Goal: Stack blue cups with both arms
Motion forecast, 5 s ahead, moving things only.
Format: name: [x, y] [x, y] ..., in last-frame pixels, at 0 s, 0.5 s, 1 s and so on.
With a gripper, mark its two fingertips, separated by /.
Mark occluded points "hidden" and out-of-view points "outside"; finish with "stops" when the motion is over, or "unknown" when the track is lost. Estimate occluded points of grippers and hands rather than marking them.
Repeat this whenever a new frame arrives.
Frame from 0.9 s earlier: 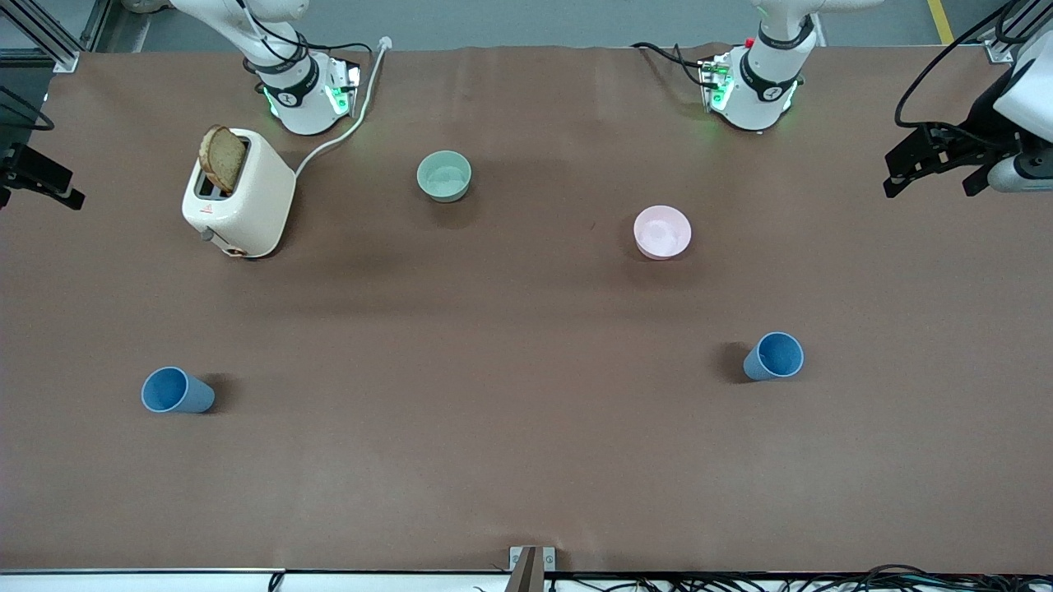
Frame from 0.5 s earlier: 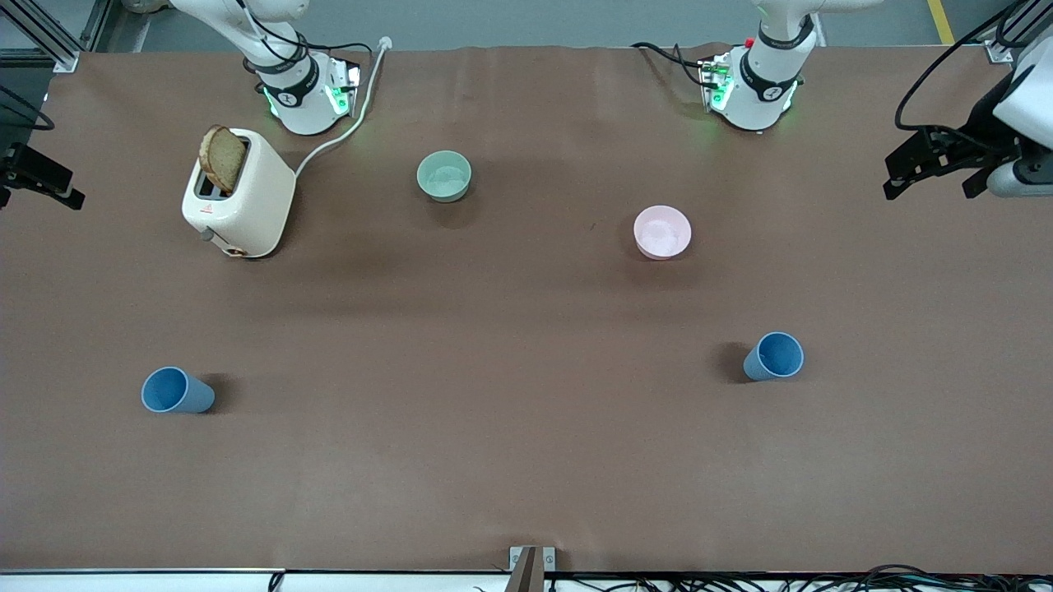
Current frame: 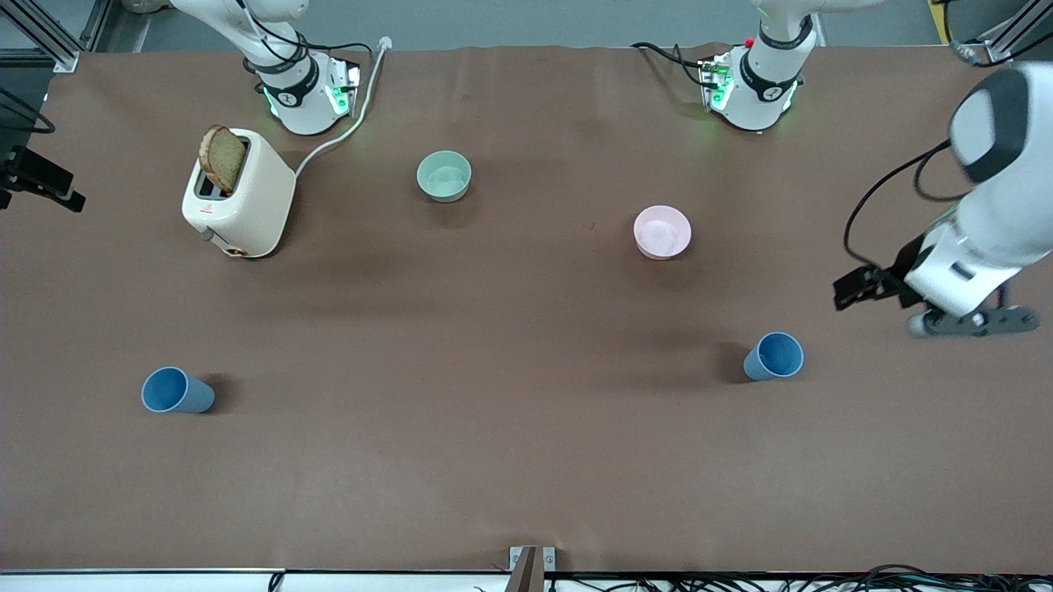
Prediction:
blue cup: [773, 357] [773, 357] [772, 356] [769, 356] [694, 326] [566, 285] [541, 286] [534, 294] stops
blue cup: [176, 391] [176, 391] [176, 391] [176, 391] [184, 391] [184, 387] [253, 344] [332, 296] [440, 264] [500, 272] [524, 280]
robot's left gripper: [841, 303]/[900, 301] [798, 349]/[847, 349] [795, 352]/[823, 352] [790, 354]/[796, 354] [716, 324]/[718, 324] [576, 271]/[578, 270] [547, 285]/[549, 285] [540, 300]/[565, 289] [653, 324]/[711, 310] [786, 264]/[860, 259] [838, 232]/[912, 228]
robot's right gripper: [11, 203]/[80, 206] [27, 297]/[88, 300] [92, 369]/[139, 373] [140, 386]/[180, 387] [160, 387]/[172, 388] [163, 388]/[165, 388] [181, 354]/[183, 354] [283, 293]/[286, 294] [416, 255]/[418, 256] [491, 262]/[493, 262] [500, 273]/[502, 273]

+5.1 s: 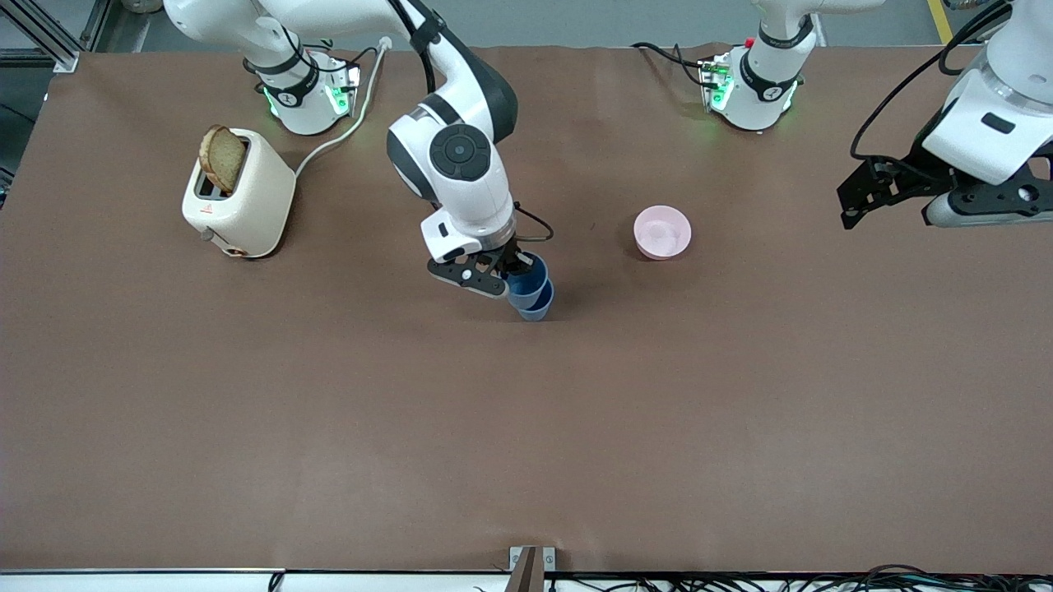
robot's left gripper: [847, 223]/[921, 220] [863, 199]/[934, 198] [873, 195]/[945, 196] [876, 196]/[948, 196] [875, 196]/[947, 196] [882, 195]/[955, 196] [895, 191]/[968, 191] [895, 186]/[969, 186] [900, 179]/[975, 180] [901, 176]/[976, 177] [848, 202]/[919, 209]
robot's right gripper: [503, 272]/[505, 273] [511, 270]/[513, 271] [518, 275]/[520, 276] [500, 277]/[529, 286] [370, 300]/[415, 316] [180, 267]/[227, 281] [3, 179]/[68, 189] outside/[59, 192] [6, 203]/[77, 206] outside/[70, 194] outside/[68, 196]

